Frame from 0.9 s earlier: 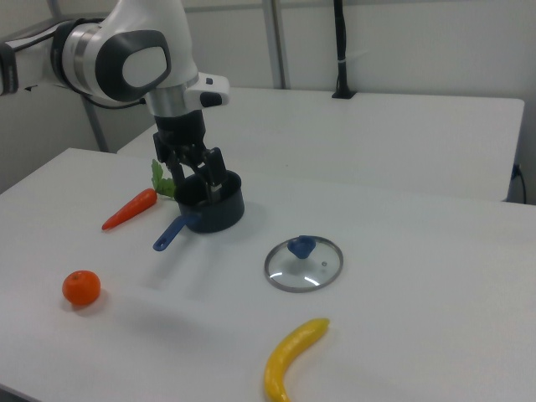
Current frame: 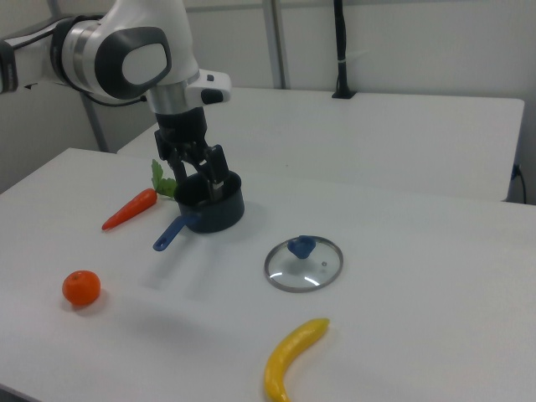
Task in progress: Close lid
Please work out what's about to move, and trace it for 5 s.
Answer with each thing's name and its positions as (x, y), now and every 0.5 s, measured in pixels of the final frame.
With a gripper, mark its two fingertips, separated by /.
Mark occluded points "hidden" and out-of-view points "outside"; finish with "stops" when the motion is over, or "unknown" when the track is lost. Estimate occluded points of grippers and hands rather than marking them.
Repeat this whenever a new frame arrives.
glass lid with blue knob: (304, 263) (304, 263) (304, 263) (304, 263) (304, 263) (304, 263) (305, 264) (300, 257) (285, 235) (270, 214) (248, 194)
gripper: (218, 197)/(186, 183) (219, 196)/(186, 182) (245, 197)/(212, 183) (306, 216)/(274, 200) (323, 233)/(294, 217) (319, 244)/(295, 226) (312, 260)/(291, 243) (313, 259)/(297, 245) (314, 244)/(298, 230) (296, 208)/(280, 195) (251, 186)/(234, 177)

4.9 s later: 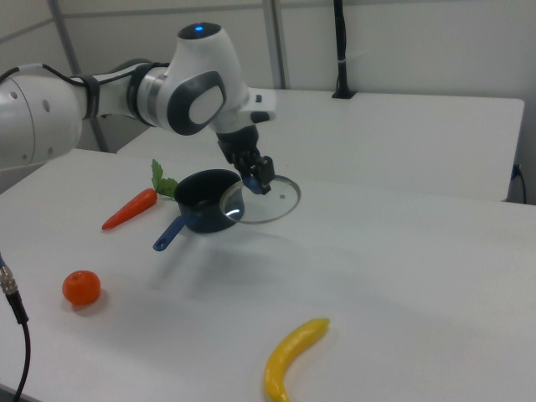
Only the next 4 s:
glass lid with blue knob: (260, 199) (219, 185) (214, 184) (211, 185) stops
gripper: (266, 191)/(249, 181) (225, 175)/(207, 168) (219, 177)/(202, 171) (216, 170)/(199, 163) (213, 177)/(197, 171) (212, 178)/(195, 172) (211, 177)/(195, 171) (213, 177)/(195, 170) (223, 167)/(198, 154)

